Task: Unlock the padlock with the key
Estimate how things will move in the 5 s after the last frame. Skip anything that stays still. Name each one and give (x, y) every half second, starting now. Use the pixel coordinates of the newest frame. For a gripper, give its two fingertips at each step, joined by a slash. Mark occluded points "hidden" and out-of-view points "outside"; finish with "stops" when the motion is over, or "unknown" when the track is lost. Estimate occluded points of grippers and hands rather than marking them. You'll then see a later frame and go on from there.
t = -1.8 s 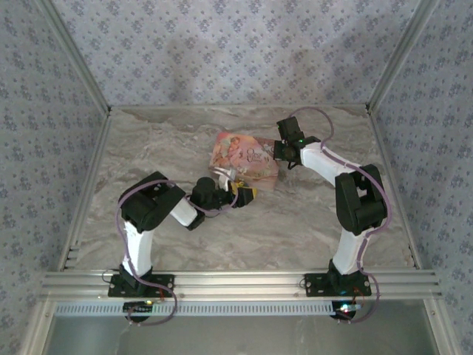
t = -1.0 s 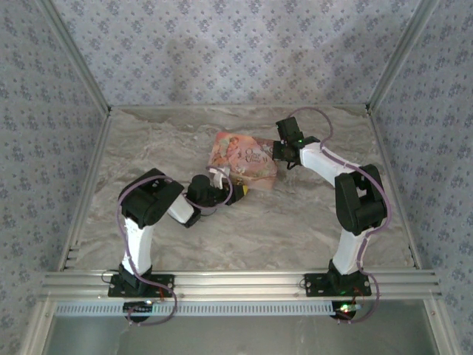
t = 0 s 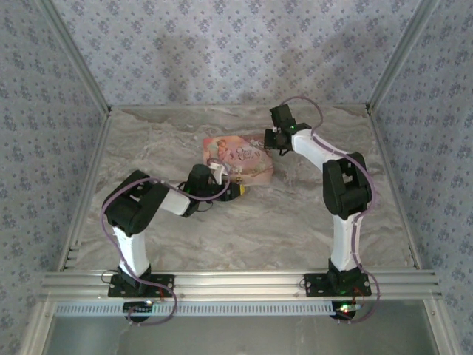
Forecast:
pink illustrated box: (238, 160) (239, 158) (239, 155) (242, 151) (242, 150) stops
small blue padlock: (240, 186) (243, 182) (245, 179) (248, 174) (248, 172) (248, 171) (248, 171) stops
small silver key: hidden hidden (278, 169) (272, 177) (262, 185) (256, 184) (252, 183) (251, 181) (252, 179) stops
robot's left gripper: (243, 189)/(243, 189) (245, 185)/(246, 185) (247, 182)/(247, 182) (250, 177)/(251, 176) (250, 175)/(251, 174) (250, 174)/(250, 174) (250, 173)/(251, 172) stops
robot's right gripper: (273, 141)/(273, 141) (289, 145)/(290, 145) (281, 171)/(281, 171) (275, 182)/(275, 182) (263, 187)/(263, 187) (255, 189)/(256, 189) (254, 185)/(254, 185) (253, 182)/(253, 182) stops

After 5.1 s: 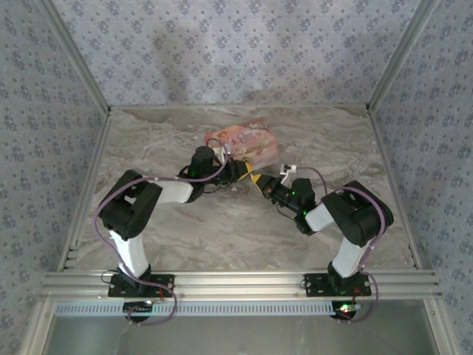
pink illustrated box: (243, 146) (242, 145) (240, 143) (237, 141) (236, 141) (236, 141) (238, 143) (241, 150) (245, 158) (247, 164) (247, 164)
small blue padlock: (248, 167) (247, 165) (246, 163) (245, 160) (244, 159) (244, 160) (245, 164) (246, 173) (248, 182) (248, 189) (248, 188)
small silver key: (251, 175) (251, 173) (250, 170) (248, 166) (248, 165) (248, 166) (249, 170) (250, 178) (251, 188) (251, 195) (251, 194)
robot's left gripper: (251, 170)/(251, 169) (250, 167)/(250, 167) (249, 164)/(250, 164) (247, 162)/(248, 161) (247, 161)/(248, 161) (247, 163)/(248, 163) (248, 167)/(249, 166) (249, 173)/(249, 172) (250, 184)/(251, 184) (248, 189)/(249, 189) (247, 189)/(248, 189)
robot's right gripper: (254, 178)/(254, 178) (253, 174)/(253, 175) (251, 171)/(251, 171) (249, 165)/(249, 165) (248, 165)/(248, 165) (248, 166)/(248, 167) (249, 170)/(250, 171) (250, 175)/(251, 177) (261, 182)/(263, 186) (266, 198)/(271, 200) (252, 197)/(260, 196)

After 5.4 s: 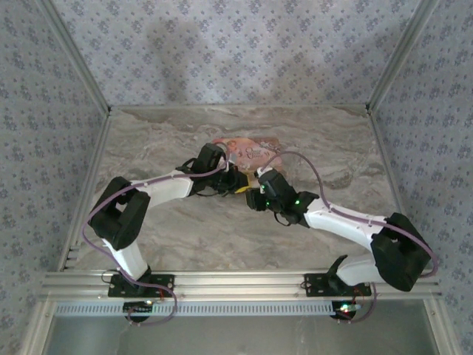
robot's left gripper: (249, 186)/(250, 185) (249, 185)/(250, 185) (249, 185)/(250, 184) (247, 184)/(248, 183) (248, 183)/(249, 182) (246, 190)/(247, 189) (243, 196)/(244, 196) (240, 197)/(245, 194) (229, 202)/(236, 198) (201, 187)/(211, 181) (201, 180)/(210, 175)
robot's right gripper: (249, 196)/(258, 194) (245, 191)/(254, 189) (246, 190)/(253, 188) (248, 188)/(248, 188) (247, 188)/(254, 186) (254, 190)/(261, 188) (259, 192)/(267, 191) (260, 194)/(268, 193) (259, 197)/(267, 196) (252, 202)/(262, 199) (250, 207)/(260, 204)

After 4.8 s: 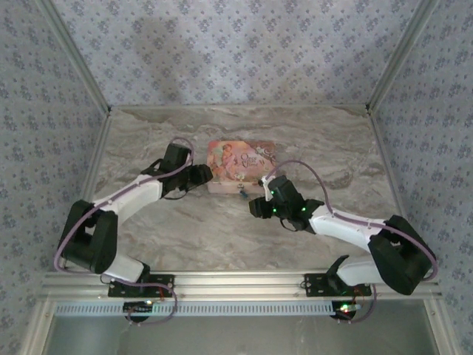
robot's right gripper: (251, 205)/(260, 202) (246, 204)/(256, 200) (243, 201)/(252, 197) (245, 197)/(247, 196) (246, 199)/(246, 198) (248, 199)/(249, 199) (249, 197)/(250, 196) (241, 193)/(241, 192) (242, 192)/(243, 191) (268, 191)/(268, 191) (299, 188)/(299, 188)

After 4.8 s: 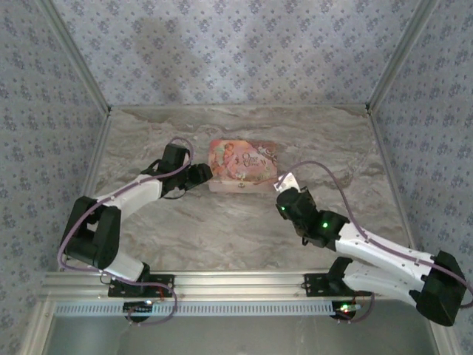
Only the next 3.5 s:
robot's left gripper: (199, 180)/(210, 174) (197, 177)/(208, 171) (195, 180)/(206, 174) (193, 180)/(205, 174) (173, 181)/(194, 170) (132, 172)/(159, 167) (132, 177)/(157, 173) (131, 174)/(156, 170)
robot's right gripper: (288, 190)/(289, 190) (309, 189)/(310, 189) (310, 193)/(310, 193) (314, 190)/(323, 194) (308, 175)/(333, 184) (322, 163)/(349, 170) (326, 168)/(352, 174) (320, 168)/(346, 171)

